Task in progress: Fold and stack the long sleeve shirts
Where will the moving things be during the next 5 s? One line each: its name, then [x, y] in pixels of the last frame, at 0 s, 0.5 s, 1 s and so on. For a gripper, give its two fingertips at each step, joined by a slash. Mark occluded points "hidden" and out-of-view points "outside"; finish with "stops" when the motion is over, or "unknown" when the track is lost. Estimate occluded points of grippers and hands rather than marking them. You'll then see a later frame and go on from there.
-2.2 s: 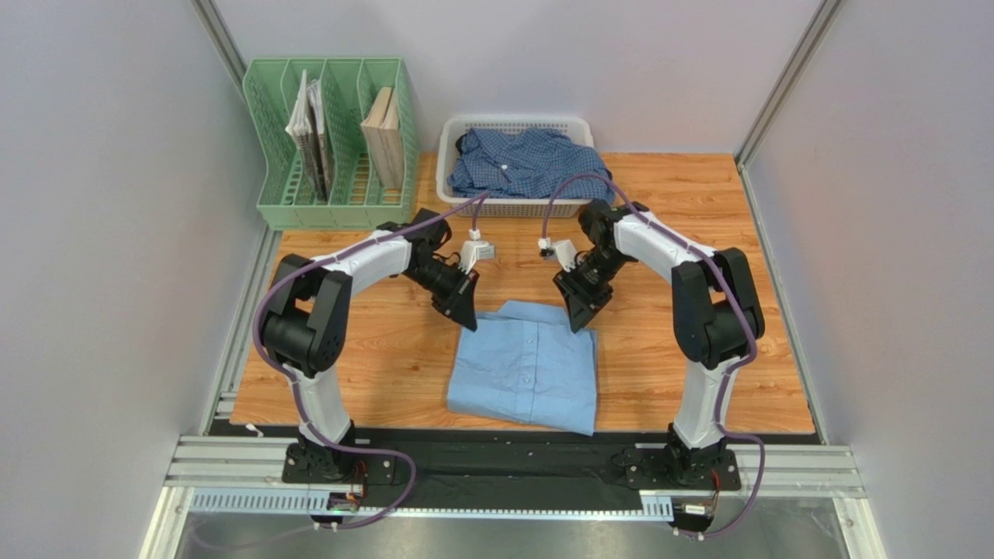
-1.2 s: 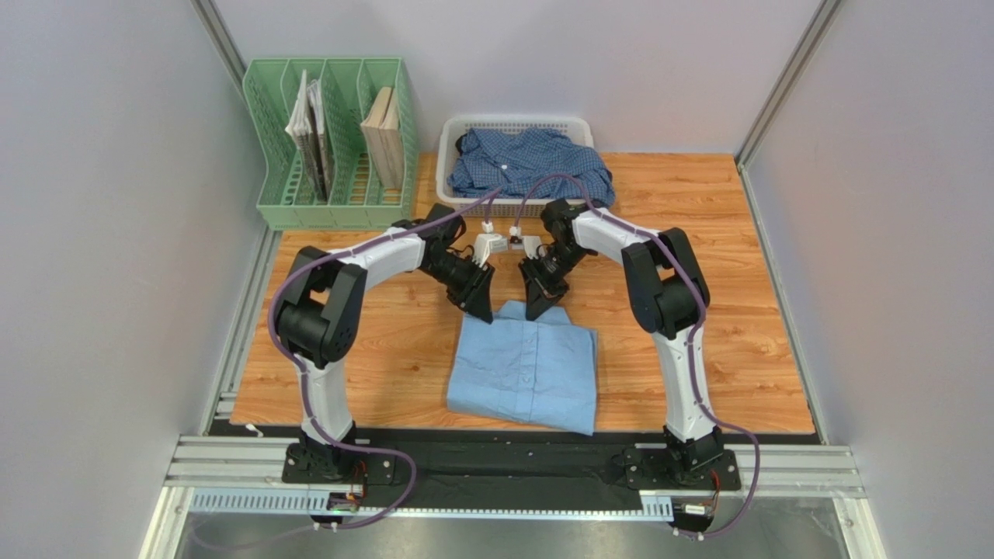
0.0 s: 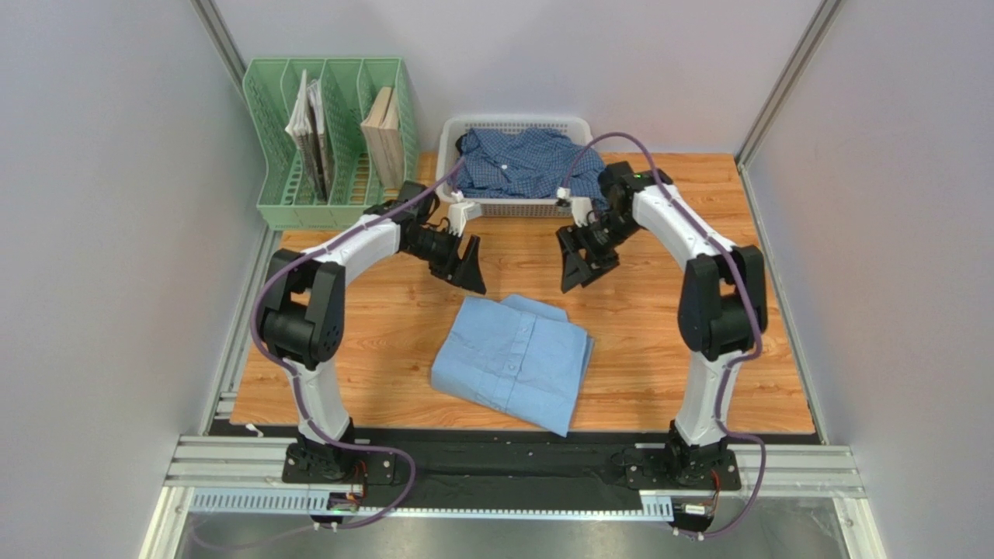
folded light blue shirt: [513, 362] [513, 362] [534, 345] [540, 328] [541, 324] stops
robot's left gripper: [471, 285]/[486, 292] [469, 298]/[480, 304] [479, 296]/[479, 296] [478, 290]/[479, 290] [479, 254]/[489, 261] [531, 265]/[535, 268] [524, 268]/[524, 268] [523, 270]/[523, 270] [492, 218]/[517, 238] [493, 312]/[504, 338] [525, 356]/[542, 356]
robot's right gripper: [562, 292]/[579, 287] [576, 339]/[583, 338] [595, 314]/[595, 314] [592, 299]/[592, 299] [599, 287]/[599, 287] [598, 295]/[598, 295] [596, 292]/[596, 292] [598, 285]/[598, 285] [585, 280]/[609, 285] [578, 316]/[594, 313] [568, 343]/[578, 355]

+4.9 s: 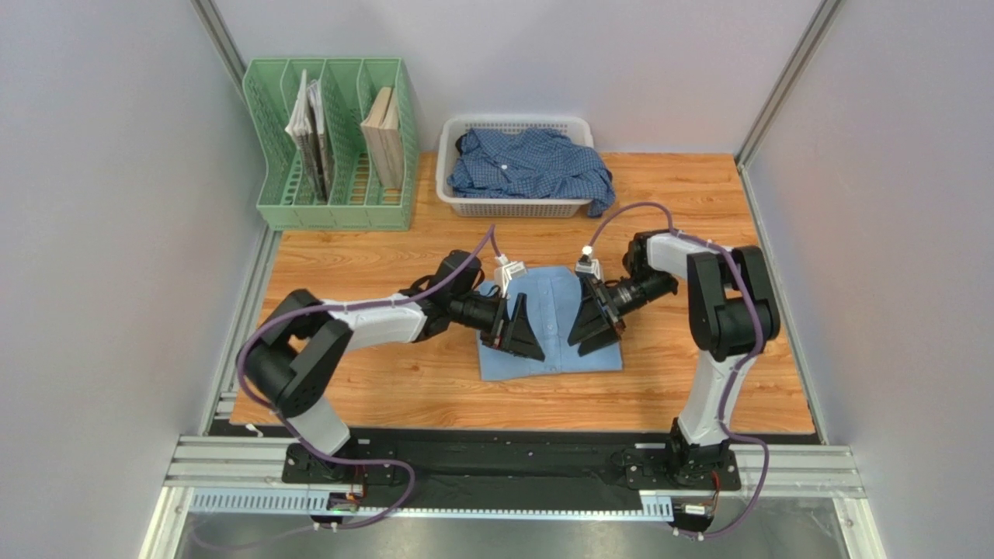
folded light blue shirt: [548, 325] [545, 318] [545, 318] [538, 345] [534, 355] [534, 356] [549, 342] [580, 316] [651, 283] [597, 330] [575, 326]
robot's left gripper: [528, 354]/[543, 357] [492, 323]/[510, 320] [529, 298]/[542, 301] [501, 319]/[515, 312] [487, 304]/[503, 305] [475, 315]/[495, 315] [471, 308]/[491, 307] [459, 293]/[480, 292] [444, 280]/[463, 277] [431, 287]/[449, 280] [425, 287]/[441, 280]
robot's right gripper: [570, 343]/[578, 352] [553, 334]/[569, 350] [555, 286]/[563, 290] [553, 316]/[559, 321] [560, 277]/[583, 272] [553, 310]/[571, 300] [550, 322]/[554, 321] [608, 268]/[608, 268] [632, 277]/[632, 277] [524, 331]/[541, 314] [570, 280]/[573, 278]

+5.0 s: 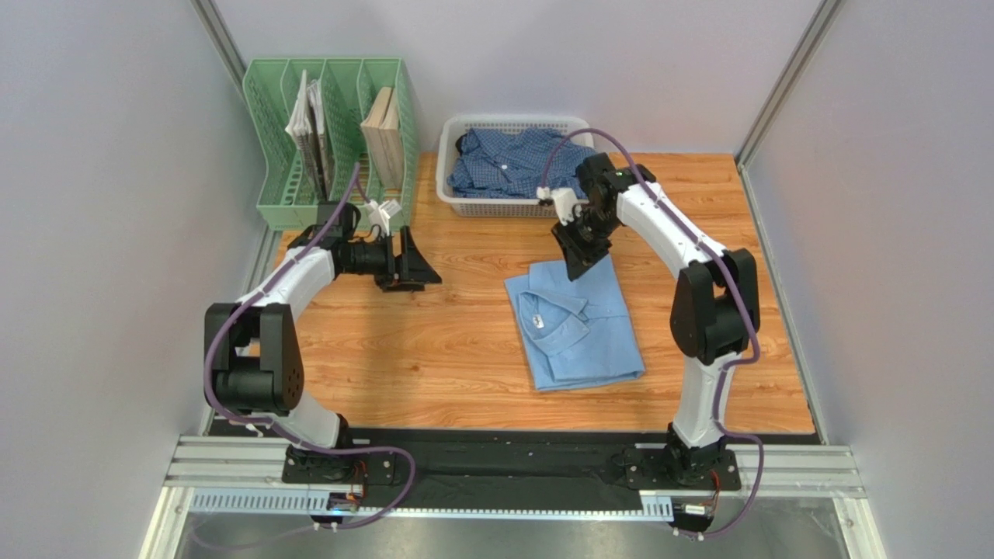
folded light blue shirt: [575, 325] [565, 358] [530, 360] [536, 365] [567, 390] [567, 390] [560, 384] [542, 368] stops
robot's left gripper: [425, 287]/[441, 280] [425, 288]/[441, 280] [419, 286]/[437, 278] [418, 291]/[435, 283] [450, 302]/[462, 300] [477, 354]/[486, 355] [488, 333]/[488, 333] [465, 314]/[475, 314] [473, 328]/[483, 329] [477, 332]/[481, 332] [472, 326]/[472, 326]
robot's right gripper: [570, 280]/[573, 278] [566, 369]/[572, 365] [504, 293]/[513, 283] [524, 315]/[531, 309] [576, 342]/[591, 341] [583, 327]/[594, 321] [584, 331]/[595, 329] [583, 309]/[596, 307] [596, 329]/[613, 324] [599, 344]/[607, 342] [599, 334]/[599, 334]

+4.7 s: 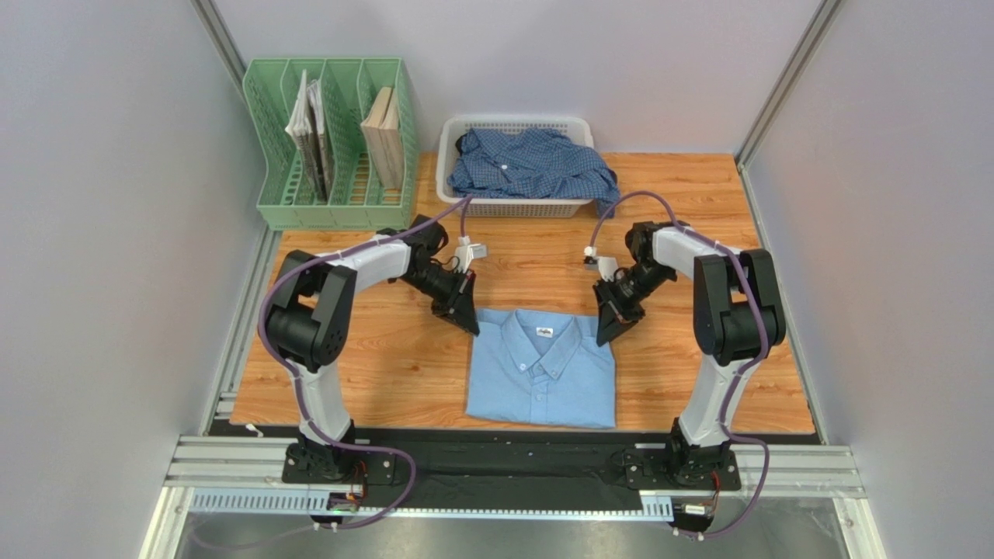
folded light blue shirt: [542, 368] [533, 362] [525, 351] [519, 342] [549, 330] [593, 318] [663, 303] [711, 292] [712, 272] [703, 224] [690, 200]
robot's left gripper: [479, 333]/[479, 333] [469, 320]/[469, 320] [452, 311]/[454, 311] [438, 268]/[462, 282] [403, 266]/[432, 271] [395, 254]/[424, 258] [397, 248]/[426, 252] [396, 244]/[426, 248] [385, 248]/[414, 249] [383, 252]/[411, 251] [380, 245]/[408, 245]
robot's right gripper: [600, 344]/[600, 344] [598, 330]/[598, 330] [585, 310]/[595, 309] [557, 305]/[584, 288] [525, 361]/[553, 336] [656, 330]/[685, 314] [725, 304]/[748, 284] [698, 324]/[738, 322] [692, 313]/[731, 313] [688, 259]/[725, 256] [673, 232]/[709, 224]

